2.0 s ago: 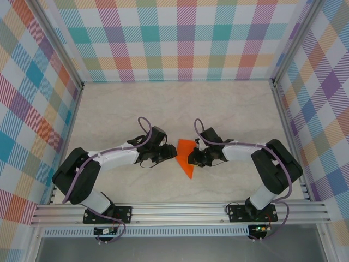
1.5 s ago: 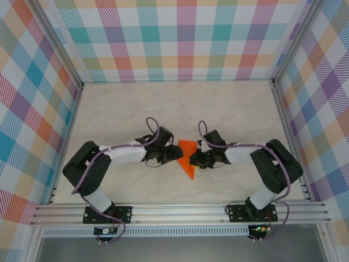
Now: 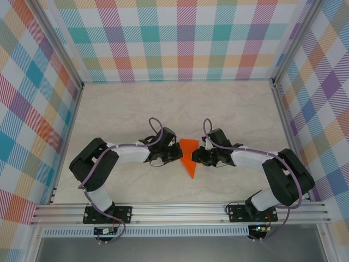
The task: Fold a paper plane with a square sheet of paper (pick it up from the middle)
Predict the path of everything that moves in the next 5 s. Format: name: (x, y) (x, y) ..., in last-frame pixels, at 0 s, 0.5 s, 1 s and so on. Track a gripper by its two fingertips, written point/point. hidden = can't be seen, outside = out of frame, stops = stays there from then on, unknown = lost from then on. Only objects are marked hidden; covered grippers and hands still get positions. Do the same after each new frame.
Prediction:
robot's right gripper: (192, 159)/(195, 160) (192, 160)/(195, 161) (192, 159)/(193, 160) (191, 159)/(193, 159) (192, 158)/(199, 158) (183, 170)/(190, 166) (185, 169)/(191, 165) (184, 168)/(190, 163) (184, 168)/(190, 163) (182, 165)/(186, 161) (183, 164)/(186, 162)

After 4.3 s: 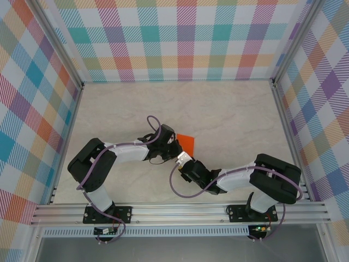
folded orange paper: (185, 151) (185, 151) (185, 150) (182, 148) (180, 148) (178, 150) (177, 150) (177, 149) stops
robot's left gripper: (182, 153)/(182, 153) (182, 153)/(182, 153) (182, 153)/(182, 153) (171, 151)/(177, 148) (163, 147)/(171, 144) (165, 150)/(171, 147) (164, 153)/(170, 149) (169, 152)/(175, 149) (177, 152)/(182, 149) (181, 151)/(186, 148) (182, 149)/(187, 147)
robot's right gripper: (182, 166)/(187, 161) (183, 165)/(186, 161) (184, 163)/(185, 162) (185, 161)/(185, 161) (185, 162)/(185, 162) (182, 162)/(182, 162) (182, 163)/(182, 163) (184, 160)/(184, 160) stops

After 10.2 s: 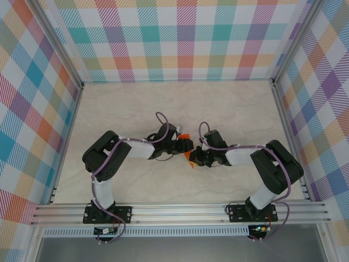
robot's right gripper: (189, 160)/(189, 160) (190, 161)/(191, 161) (187, 159)/(188, 159) (191, 164)/(192, 164) (191, 164)/(192, 165) (194, 167)/(194, 167) (193, 167)/(195, 168) (189, 165)/(190, 166) (191, 169)/(192, 170) (188, 159)/(189, 160) (189, 161)/(190, 161)

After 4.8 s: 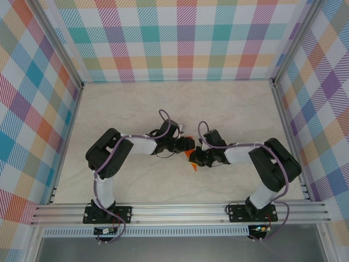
robot's left gripper: (189, 149)/(195, 147) (187, 142)/(194, 141) (187, 149)/(193, 148) (187, 147)/(192, 146) (183, 142)/(189, 140) (178, 135)/(184, 134) (181, 127)/(186, 126) (188, 145)/(192, 144) stops
robot's right gripper: (189, 161)/(190, 161) (189, 161)/(190, 162) (189, 161)/(190, 162) (189, 162)/(190, 162) (190, 162)/(190, 162) (190, 162)/(190, 162) (189, 162)/(189, 162) (189, 162)/(189, 162) (186, 158)/(186, 158) (190, 165)/(191, 166) (194, 171)/(195, 172)

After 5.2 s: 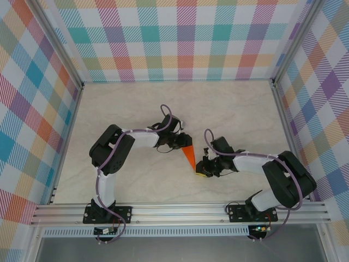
robot's left gripper: (188, 145)/(192, 144) (188, 145)/(192, 144) (188, 145)/(192, 144) (188, 145)/(192, 144) (188, 145)/(192, 144) (188, 145)/(192, 144) (188, 145)/(192, 144) (188, 145)/(192, 144) (182, 141)/(190, 140) (179, 141)/(191, 142) (177, 147)/(186, 148)
robot's right gripper: (195, 173)/(196, 173) (189, 166)/(191, 167) (191, 164)/(193, 165) (187, 166)/(188, 167) (193, 173)/(194, 173) (186, 161)/(187, 161) (184, 158)/(185, 159) (189, 172)/(191, 172) (203, 164)/(209, 166) (205, 162)/(212, 165) (203, 162)/(210, 165)

